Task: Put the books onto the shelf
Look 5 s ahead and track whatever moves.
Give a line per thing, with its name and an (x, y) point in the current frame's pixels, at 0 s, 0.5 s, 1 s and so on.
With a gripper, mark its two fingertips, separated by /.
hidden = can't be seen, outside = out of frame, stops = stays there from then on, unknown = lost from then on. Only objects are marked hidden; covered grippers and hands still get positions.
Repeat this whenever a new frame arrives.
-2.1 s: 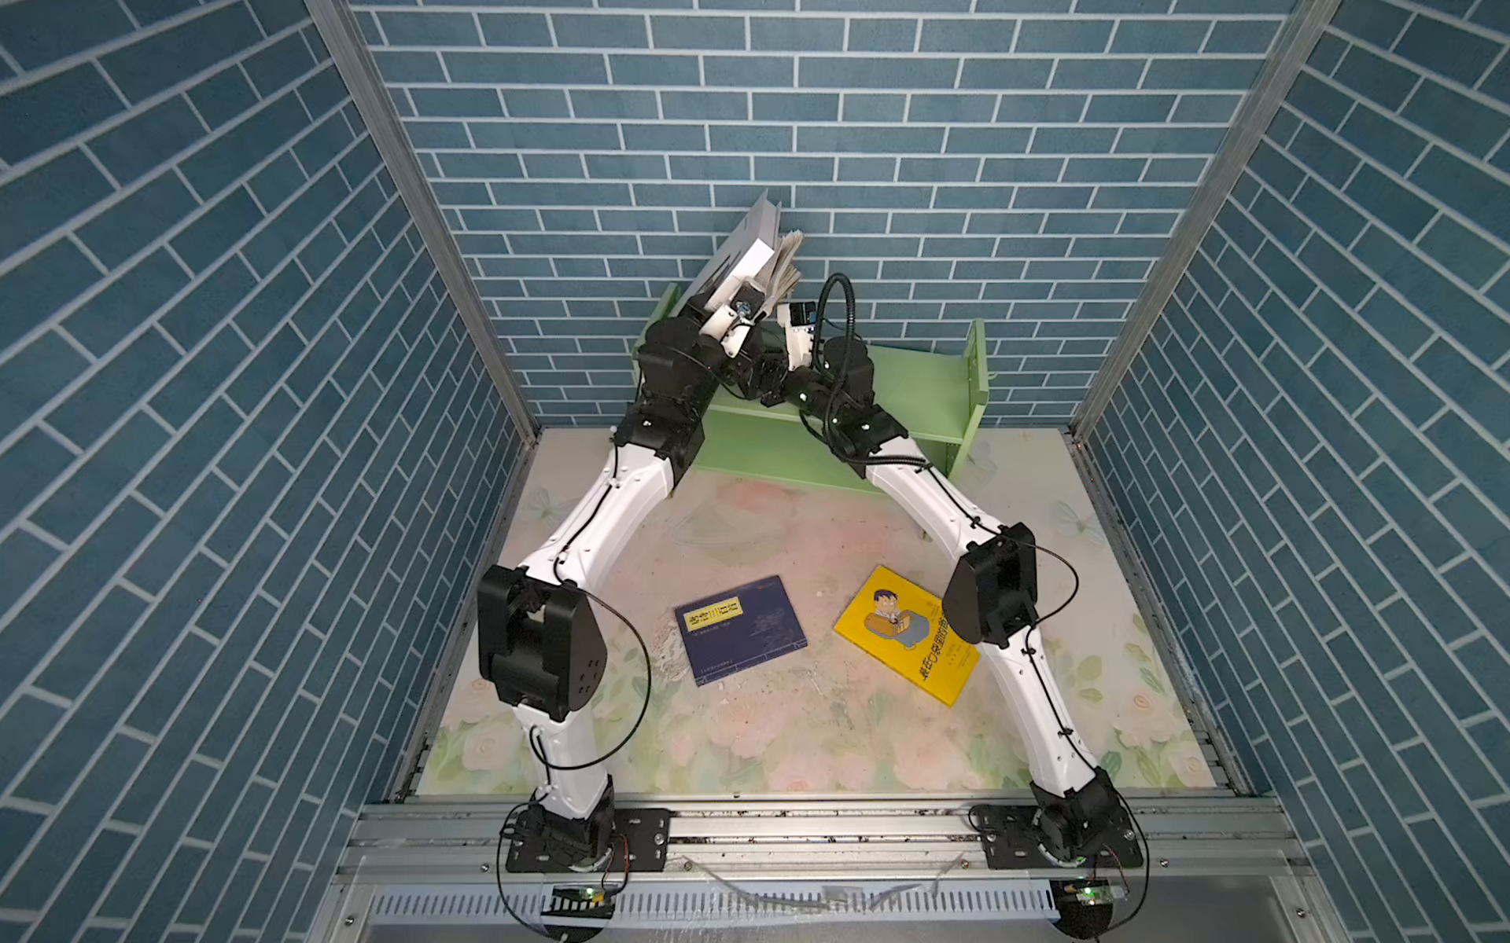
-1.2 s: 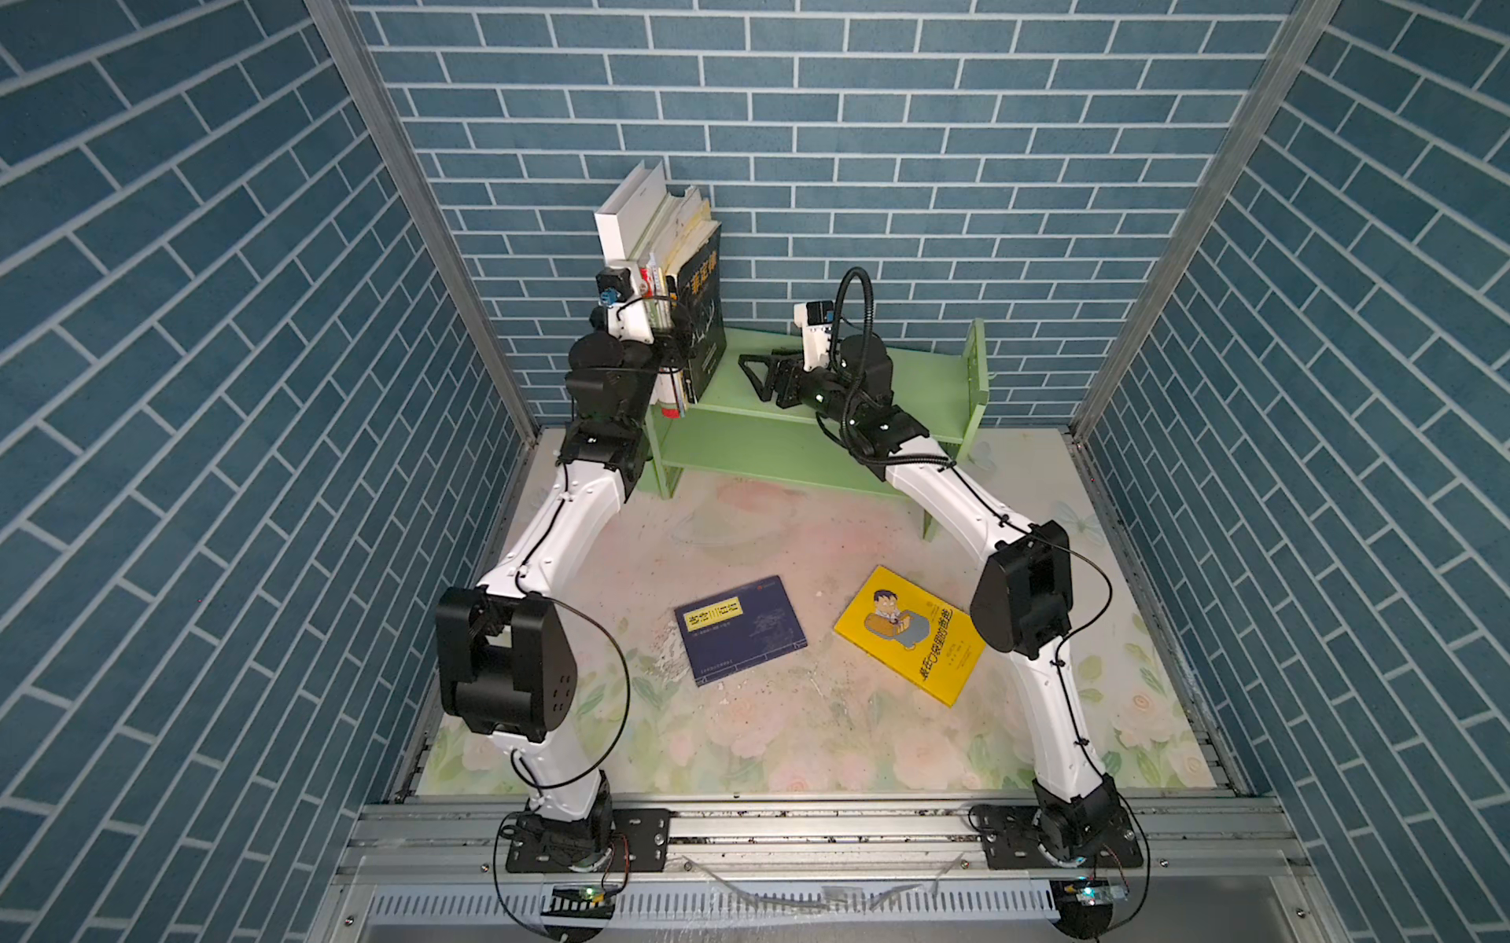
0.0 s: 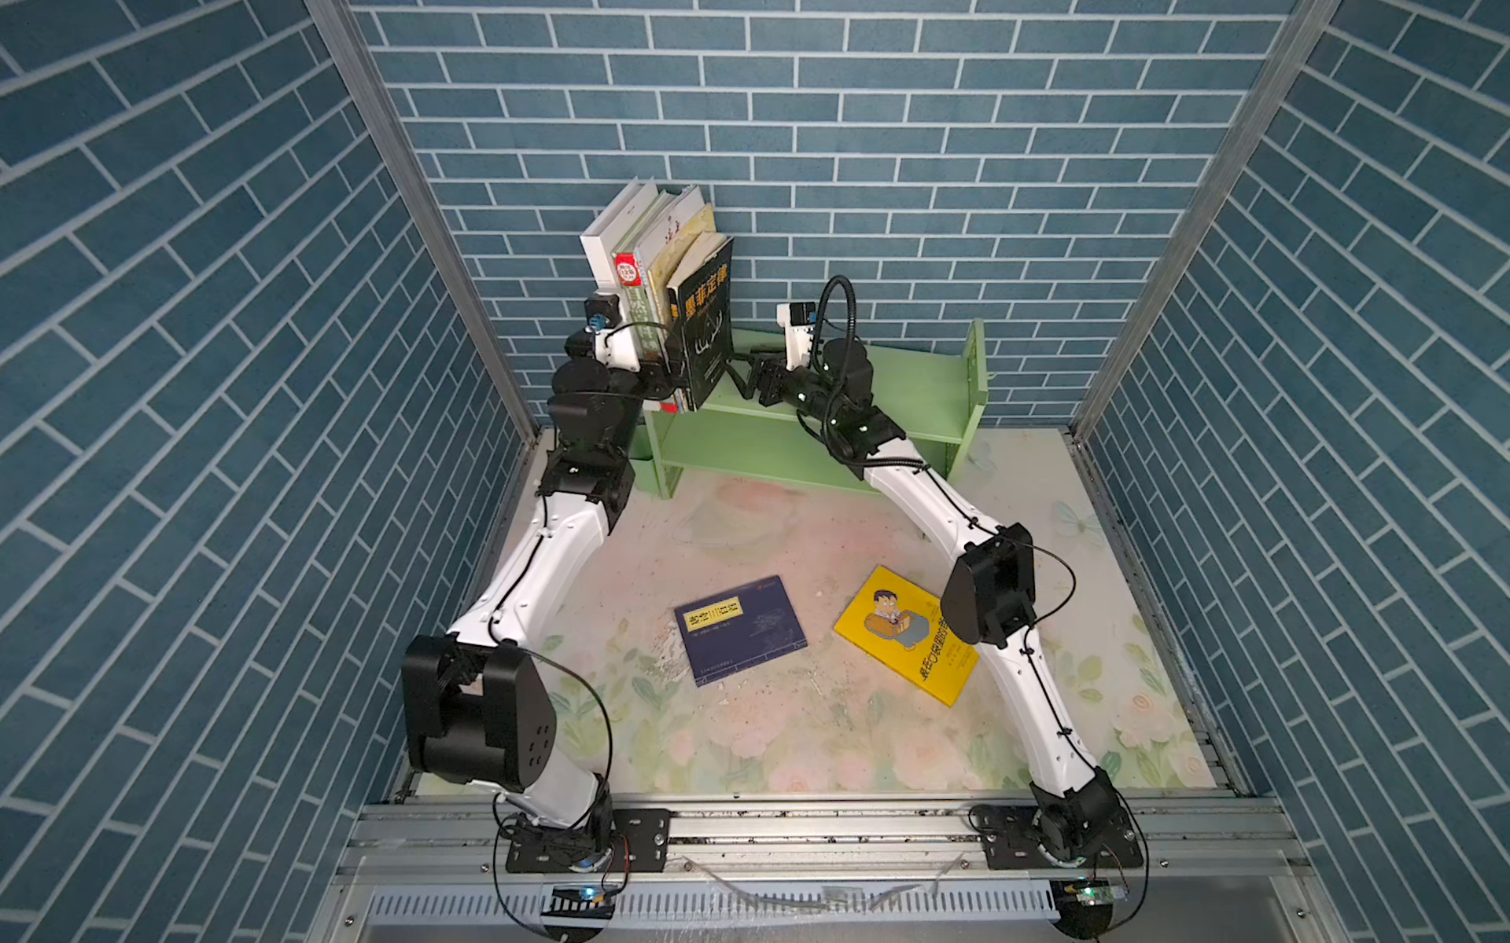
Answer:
robot's left gripper: (609, 318)/(678, 322) (614, 328)/(682, 333) (575, 336)/(653, 342) (622, 344)/(690, 359) (600, 413)/(664, 406) (624, 584)/(672, 551) (724, 593)/(776, 583) (791, 585)/(843, 593) (831, 603)/(877, 614) (835, 608)/(877, 613) (818, 549)/(863, 550)
robot's right gripper: (718, 358)/(745, 352) (714, 353)/(742, 348) (712, 355)/(739, 349) (721, 369)/(751, 363) (740, 404)/(773, 395) (794, 567)/(829, 560) (892, 591)/(943, 602) (936, 629)/(982, 655) (945, 658)/(985, 686) (947, 654)/(954, 660) (928, 655)/(929, 656)

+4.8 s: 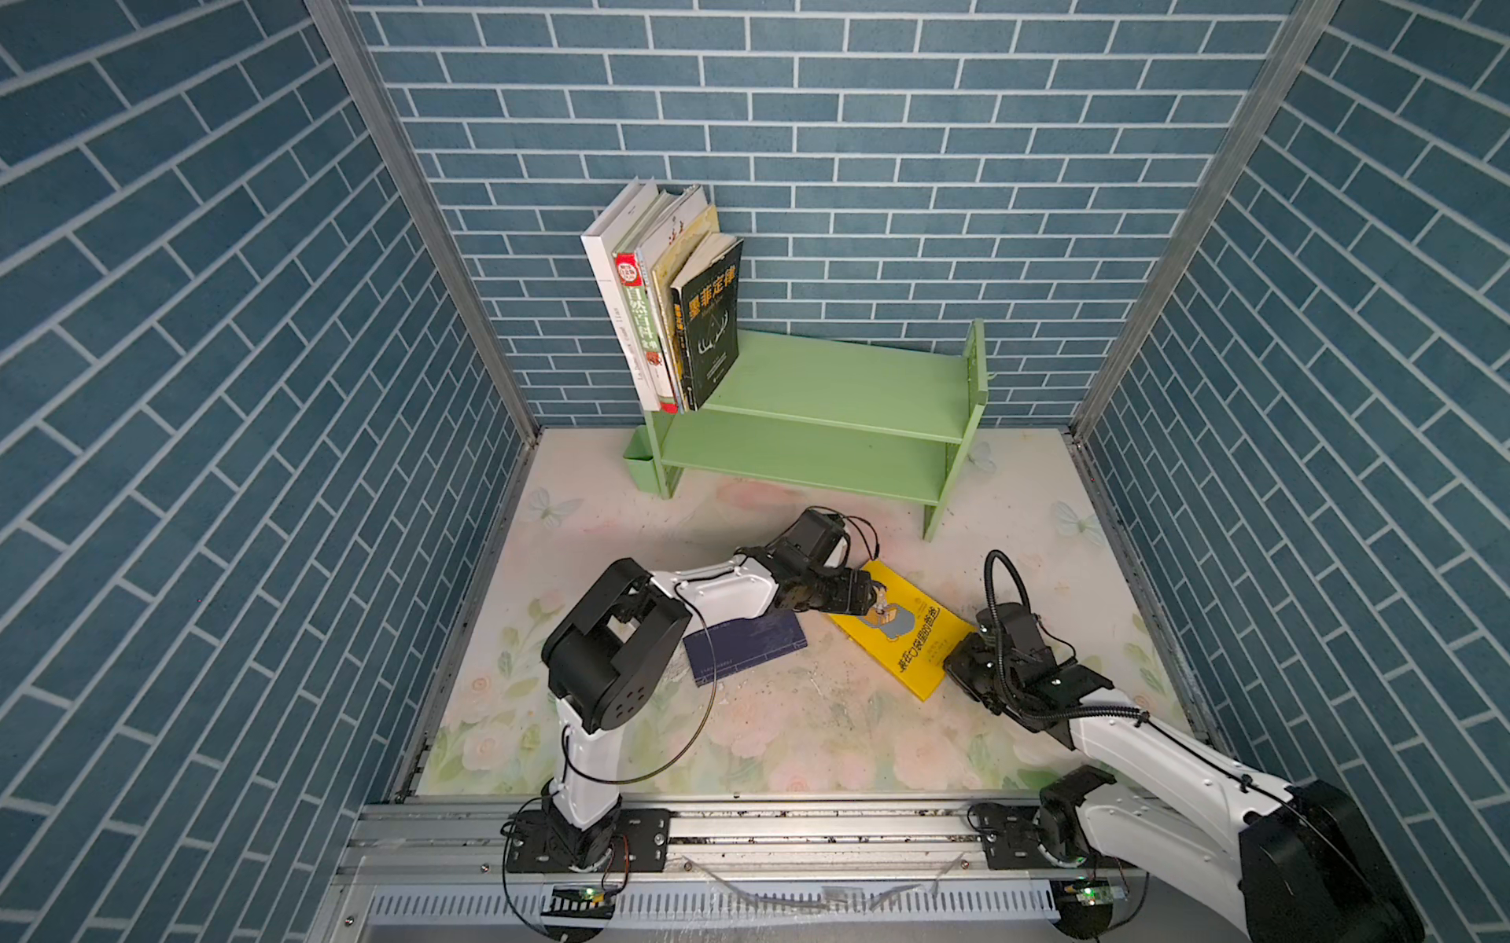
yellow cartoon book: (899, 627) (878, 614) (867, 606) (872, 606) (875, 606) (854, 598) (815, 587) (814, 584) (805, 553) (799, 515) (790, 484)
robot's left gripper: (834, 595)/(877, 598) (776, 543)/(826, 542) (780, 626)/(828, 617) (813, 648)/(861, 625) (827, 641)/(868, 610) (839, 629)/(874, 597) (824, 620)/(847, 595) (810, 616)/(815, 612) (795, 596)/(801, 593) (784, 577)/(790, 574) (783, 518)/(788, 514)
robot's right gripper: (945, 661)/(949, 666) (891, 634)/(892, 634) (879, 603)/(900, 618) (913, 585)/(951, 596) (904, 593)/(938, 602) (883, 584)/(903, 590) (840, 595)/(856, 600) (843, 602)/(864, 608) (872, 553)/(896, 561) (888, 541)/(913, 549) (878, 535)/(899, 546)

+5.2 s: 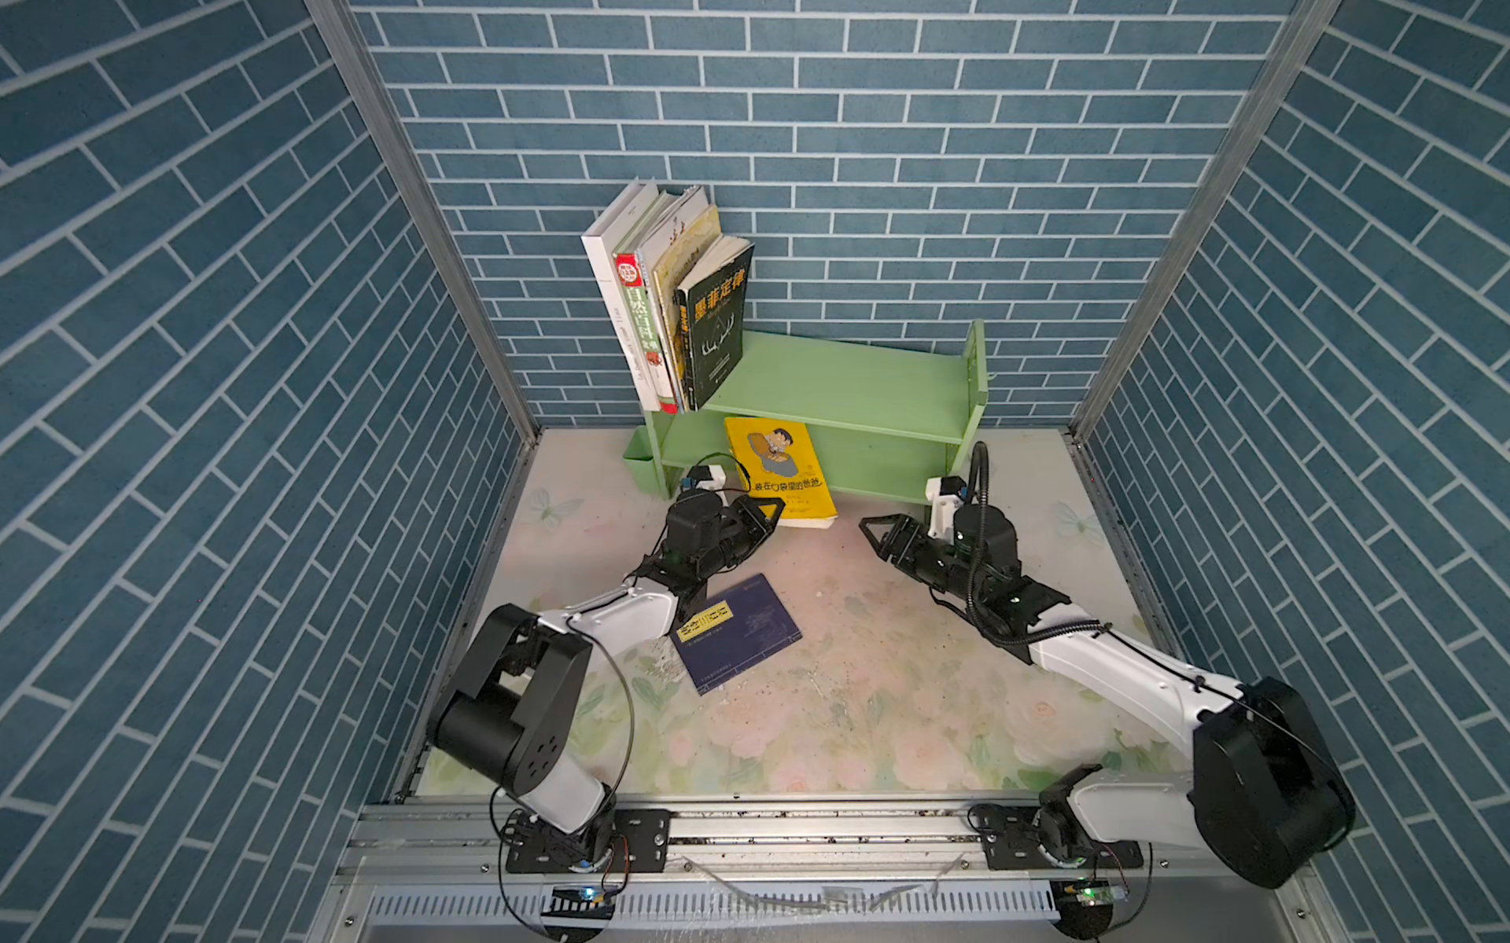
yellow cartoon book: (781, 472) (791, 460) (796, 461) (802, 467) (807, 474) (802, 470) (790, 460) (779, 450) (762, 447) (743, 446) (743, 443)
black book: (713, 321) (714, 321) (715, 321) (715, 321) (715, 323) (715, 323) (716, 324) (717, 325) (749, 362) (788, 408) (826, 509)
robot's left gripper: (778, 505)/(782, 501) (796, 485)/(799, 480) (810, 492)/(812, 487) (801, 506)/(809, 482) (767, 498)/(784, 471) (782, 494)/(786, 486) (774, 493)/(775, 487) (766, 462)/(768, 456) (755, 459)/(757, 454) (733, 455)/(736, 446) (719, 480)/(735, 438)
robot's right gripper: (862, 522)/(882, 536) (831, 494)/(848, 509) (826, 487)/(835, 501) (832, 486)/(834, 489) (850, 493)/(851, 496) (851, 496)/(852, 500) (853, 489)/(859, 503) (867, 490)/(877, 504) stops

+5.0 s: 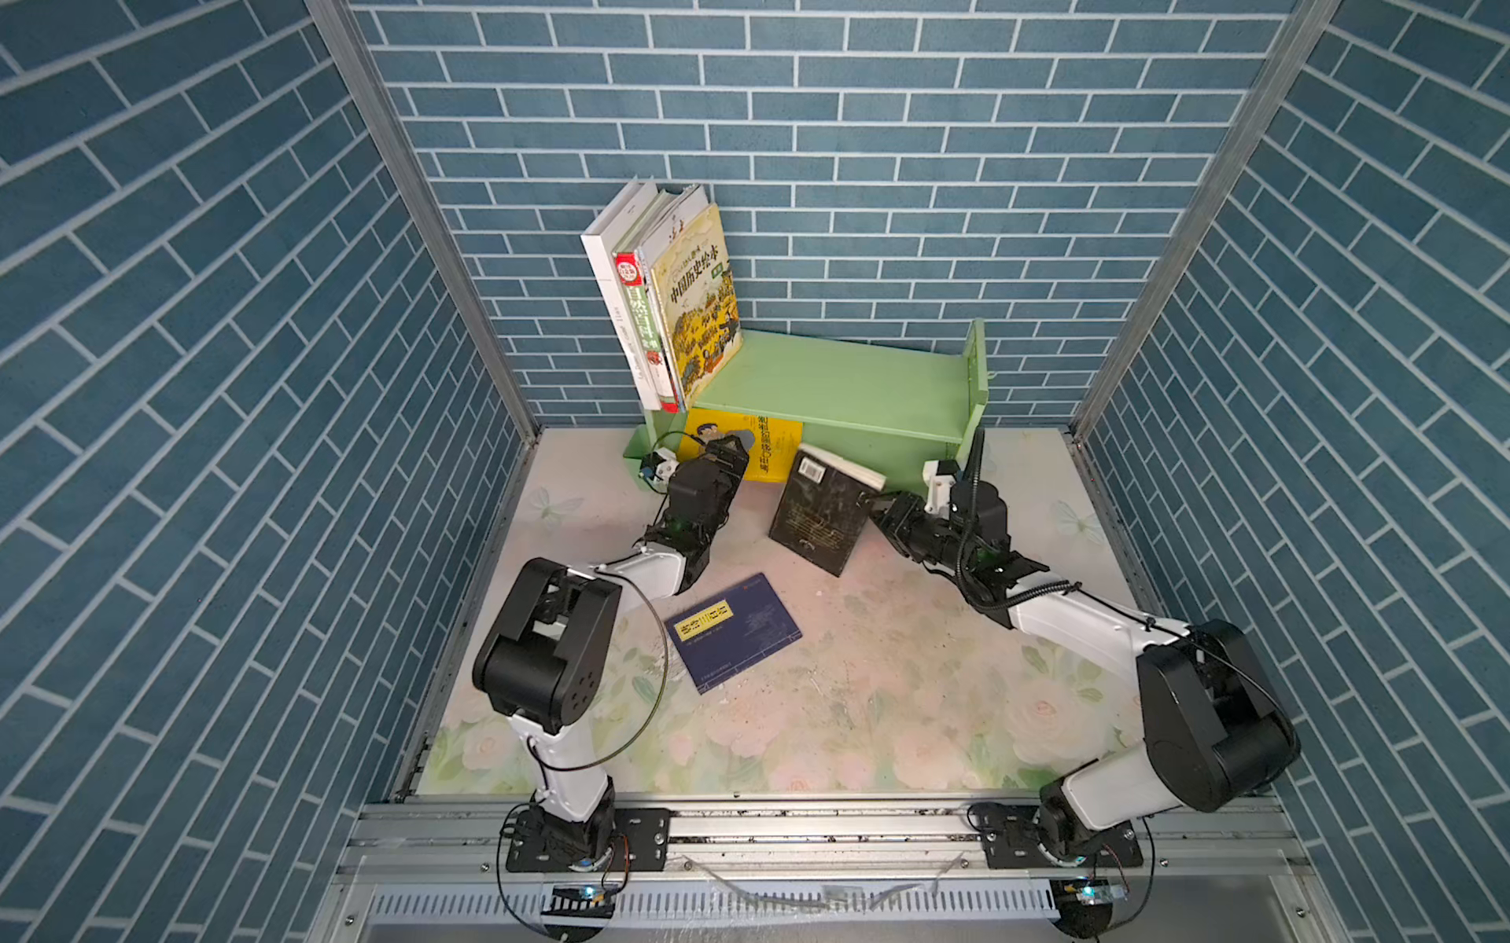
black book: (826, 509) (821, 535) (824, 530) (828, 521) (835, 515) (845, 512) (854, 517) (854, 518) (853, 517) (847, 535) (835, 549)
robot's left gripper: (719, 480)/(735, 438) (690, 481)/(721, 443) (736, 534)/(776, 520) (710, 528)/(747, 511) (705, 501)/(735, 476) (710, 472)/(734, 446) (703, 474)/(726, 447) (700, 479)/(727, 453) (692, 474)/(718, 448) (685, 476)/(708, 447) (658, 541)/(692, 507)
robot's right gripper: (860, 500)/(871, 514) (845, 502)/(868, 520) (835, 560)/(865, 570) (841, 559)/(844, 560) (857, 535)/(861, 536) (862, 545)/(866, 546) (869, 549)/(873, 550) (869, 550)/(874, 551) (868, 545)/(872, 547) (864, 562)/(868, 564) (876, 582)/(882, 580)

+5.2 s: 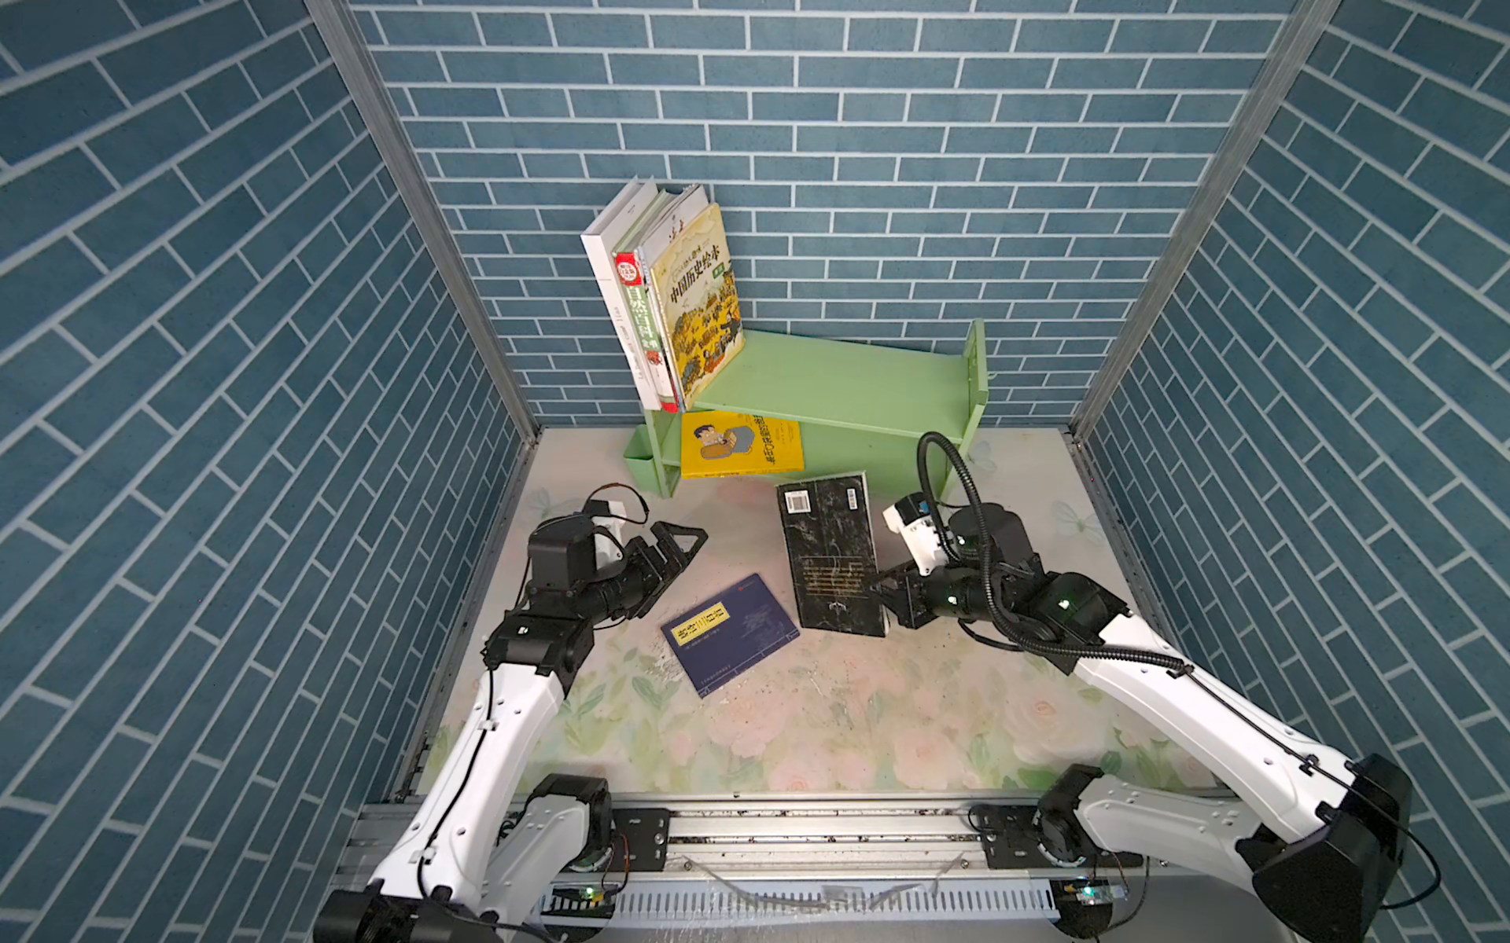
black book: (830, 554) (781, 523) (779, 528) (758, 541) (764, 561) (807, 586) (831, 590) (844, 591) (853, 598) stops
robot's left gripper: (676, 571)/(706, 535) (721, 567)/(743, 553) (757, 558)/(763, 557) (750, 561)/(755, 561) (755, 594)/(763, 598) (785, 606)/(790, 614) (807, 604)/(810, 611) (805, 598)/(826, 639) (758, 541)/(820, 568) (831, 499)/(882, 513) (846, 460)/(893, 483)
robot's right gripper: (864, 586)/(870, 583) (823, 556)/(826, 555) (816, 562)/(818, 562) (828, 556)/(840, 562) (865, 537)/(891, 556) (889, 537)/(912, 570) (876, 560)/(884, 591) (882, 591)/(884, 596) (886, 599)/(889, 604) stops

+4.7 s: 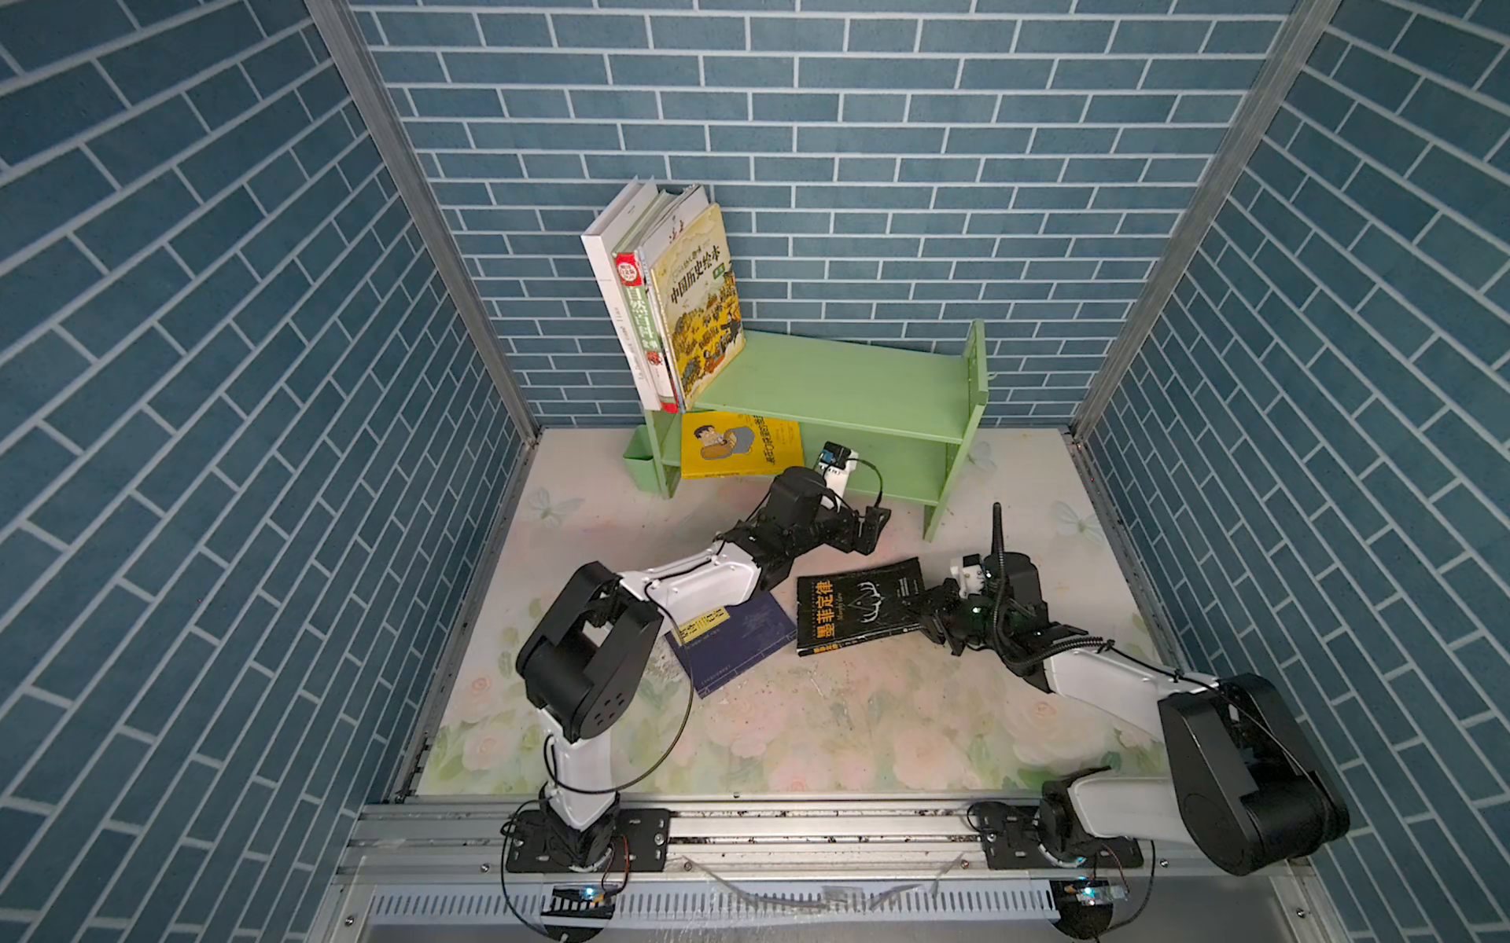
black book: (861, 606) (859, 604) (856, 599) (852, 596) (847, 589) (834, 542) (821, 495) (804, 484) (786, 482) (767, 479) (753, 453)
robot's left gripper: (840, 493)/(888, 513) (841, 449)/(889, 472) (807, 461)/(857, 476) (785, 461)/(836, 472) (784, 471)/(835, 482) (740, 452)/(800, 459) (709, 560)/(746, 533) (738, 562)/(762, 528) (736, 518)/(751, 488) (723, 515)/(733, 486) (728, 511)/(737, 483)
robot's right gripper: (897, 603)/(899, 608) (894, 604)/(897, 610) (890, 598)/(892, 604) (886, 597)/(888, 602) (882, 588)/(884, 594) (894, 542)/(896, 547) (861, 503)/(862, 507) (839, 487)/(839, 491) (816, 471)/(817, 474) (800, 491)/(801, 494) (789, 463)/(790, 465)

